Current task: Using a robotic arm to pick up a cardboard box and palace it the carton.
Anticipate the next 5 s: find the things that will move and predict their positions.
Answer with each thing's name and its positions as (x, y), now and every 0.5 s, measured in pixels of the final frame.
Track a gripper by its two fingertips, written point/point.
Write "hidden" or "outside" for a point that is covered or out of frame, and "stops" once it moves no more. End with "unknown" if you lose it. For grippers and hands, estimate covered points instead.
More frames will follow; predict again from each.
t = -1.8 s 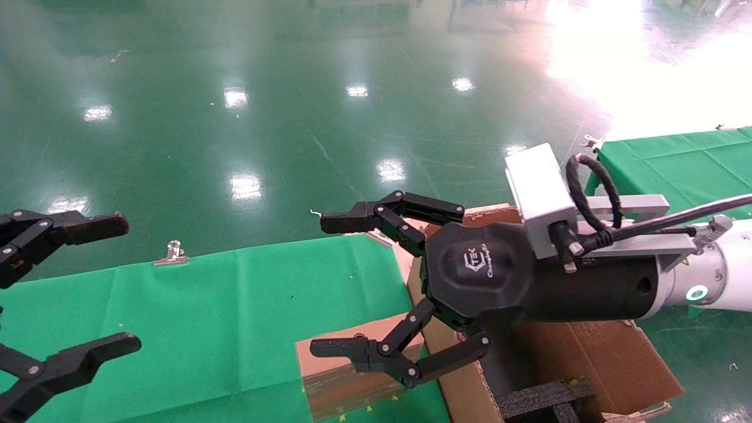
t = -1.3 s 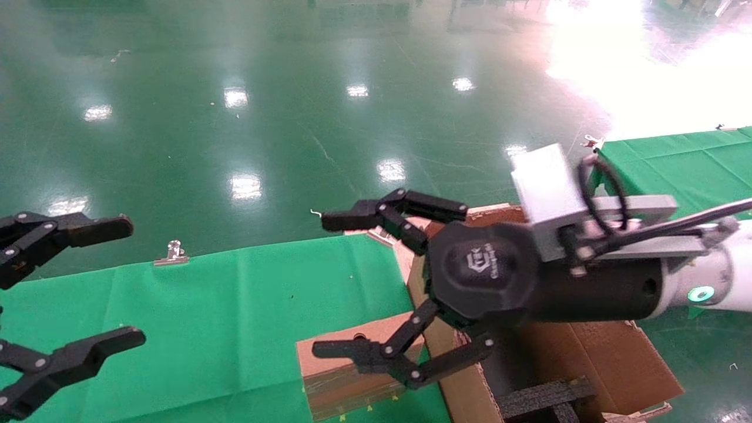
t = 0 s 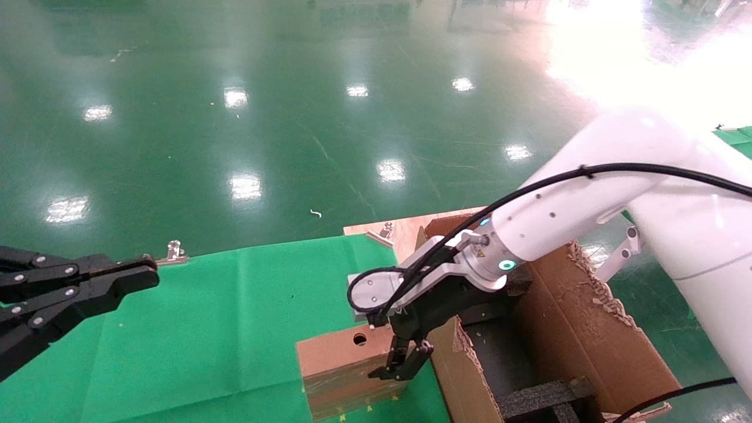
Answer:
small cardboard box: (360, 367) (360, 367) (360, 367) (360, 364) (354, 355) (360, 246) (444, 208) (560, 247) (592, 264) (590, 267) (610, 284)
robot's left gripper: (67, 293)/(65, 279) (66, 289)/(66, 283) (66, 299)/(63, 273) (58, 326)/(49, 255) (44, 348)/(33, 244) (39, 354)/(29, 242) stops
robot's right gripper: (374, 369)/(360, 315) (392, 366)/(373, 315) (391, 365)/(373, 318) (385, 359)/(374, 328) (375, 342)/(369, 325) (380, 245)/(376, 228) (459, 201)/(455, 184) (590, 239)/(589, 222) (622, 265)/(621, 249) (616, 269)/(623, 256) (629, 287)/(641, 279)

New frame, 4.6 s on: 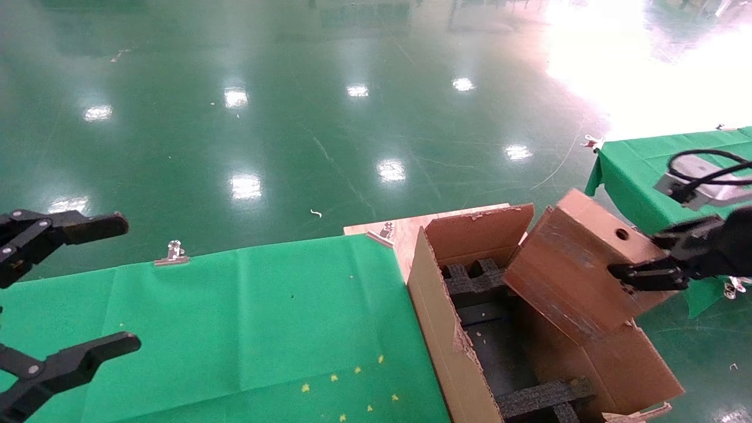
small cardboard box: (589, 267) (616, 288) (611, 283) (592, 288) (586, 297) (579, 300) (570, 302) (565, 313) (562, 327) (558, 337) (551, 341)
robot's right gripper: (618, 273)/(626, 261) (630, 288)/(642, 281) (624, 282)/(637, 277) (605, 285)/(618, 281) (599, 292)/(612, 288) (593, 293)/(603, 290) (582, 293)/(592, 290) (577, 307)/(587, 304) (573, 328)/(582, 326) (567, 345)/(576, 343) (566, 349)/(574, 346)

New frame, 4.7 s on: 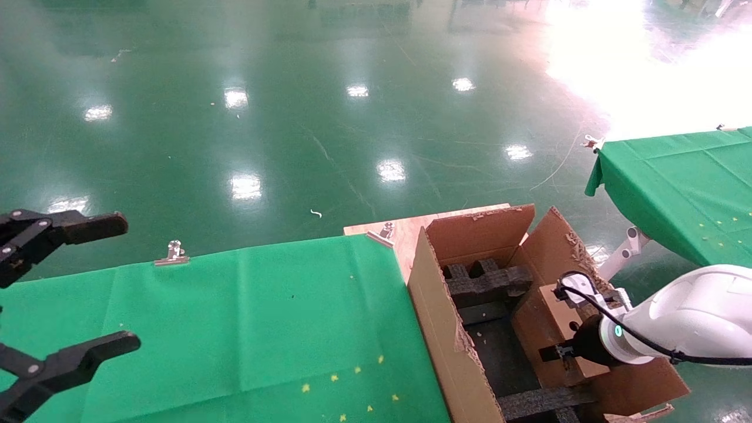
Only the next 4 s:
small cardboard box: (556, 341) (547, 340) (539, 340) (532, 340) stops
robot's right gripper: (566, 348)/(575, 345) (565, 348)/(575, 346) (563, 341)/(584, 335) (537, 270)/(573, 263) (492, 194)/(533, 189) (465, 210)/(504, 201) (406, 250)/(438, 229) (350, 289)/(374, 249) (314, 323)/(326, 252)

